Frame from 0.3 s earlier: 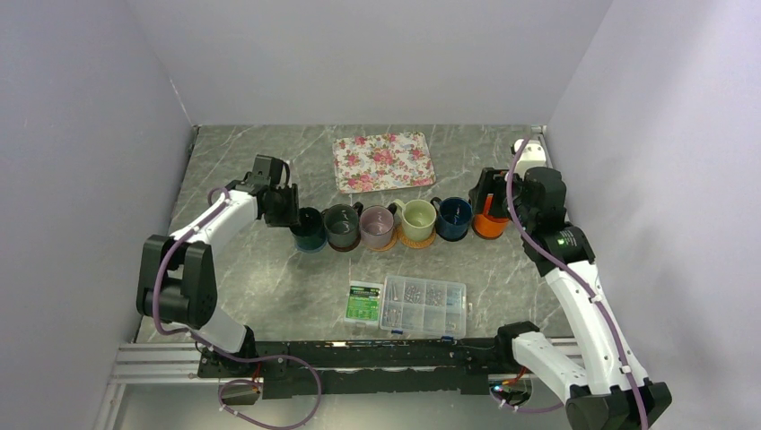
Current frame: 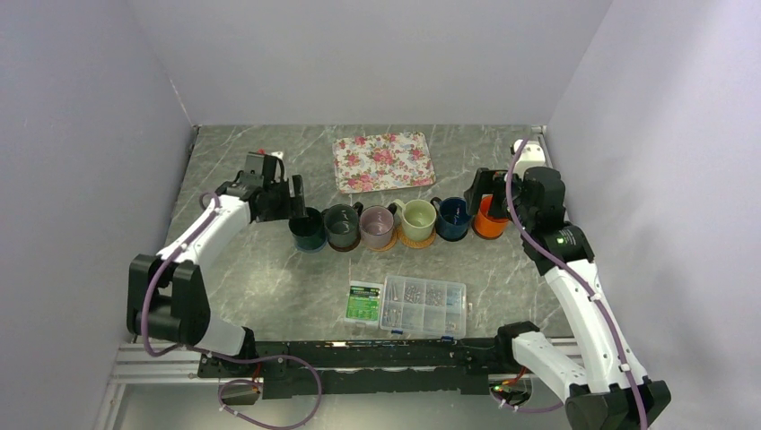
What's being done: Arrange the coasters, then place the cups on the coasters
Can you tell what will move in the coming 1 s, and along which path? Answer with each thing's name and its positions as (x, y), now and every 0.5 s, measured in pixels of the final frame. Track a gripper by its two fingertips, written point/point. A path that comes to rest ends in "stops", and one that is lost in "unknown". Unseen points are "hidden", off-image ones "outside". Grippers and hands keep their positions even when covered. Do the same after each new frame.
robot's left gripper: (279, 217)/(306, 214) (248, 189)/(283, 182) (217, 174)/(256, 167)
robot's right gripper: (466, 192)/(503, 192) (485, 188)/(524, 192) (502, 188)/(544, 192)

